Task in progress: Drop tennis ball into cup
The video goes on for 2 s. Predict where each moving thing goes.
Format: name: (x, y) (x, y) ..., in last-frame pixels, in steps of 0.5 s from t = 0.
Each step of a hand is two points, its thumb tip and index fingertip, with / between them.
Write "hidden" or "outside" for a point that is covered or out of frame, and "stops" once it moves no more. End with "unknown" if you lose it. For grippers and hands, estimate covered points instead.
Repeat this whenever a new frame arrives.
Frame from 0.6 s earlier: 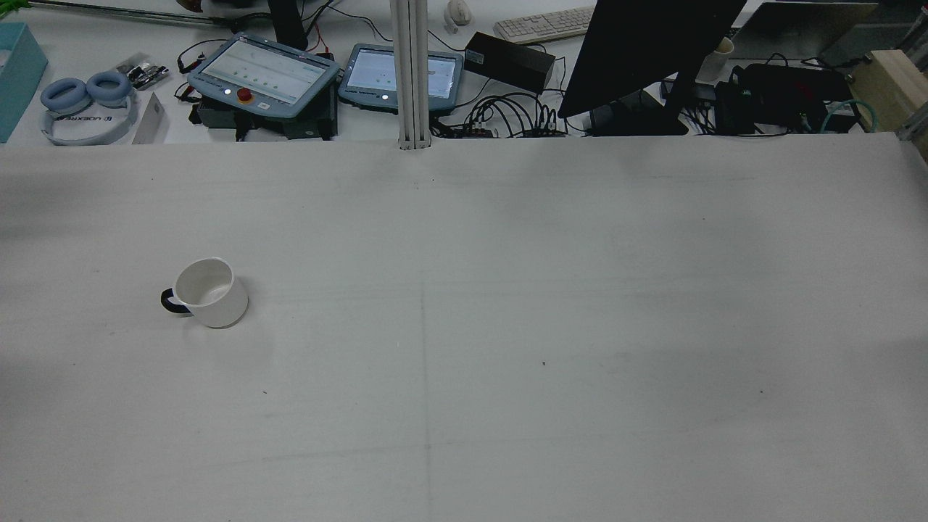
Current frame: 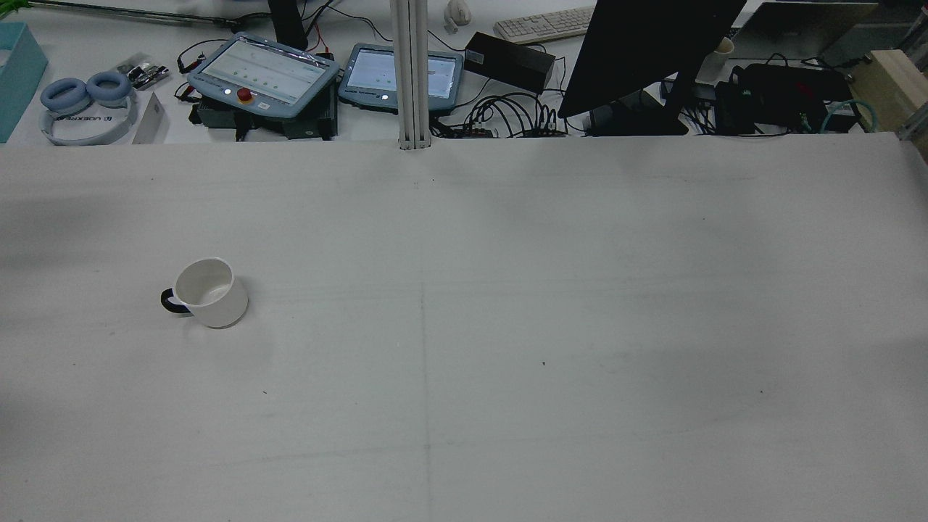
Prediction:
yellow tennis ball: hidden (67, 196) (133, 226) (151, 234) (187, 267)
black and white robot hand: outside (80, 222)/(123, 209) (142, 250)/(183, 239) (166, 255)/(209, 243) (173, 251)/(219, 238)

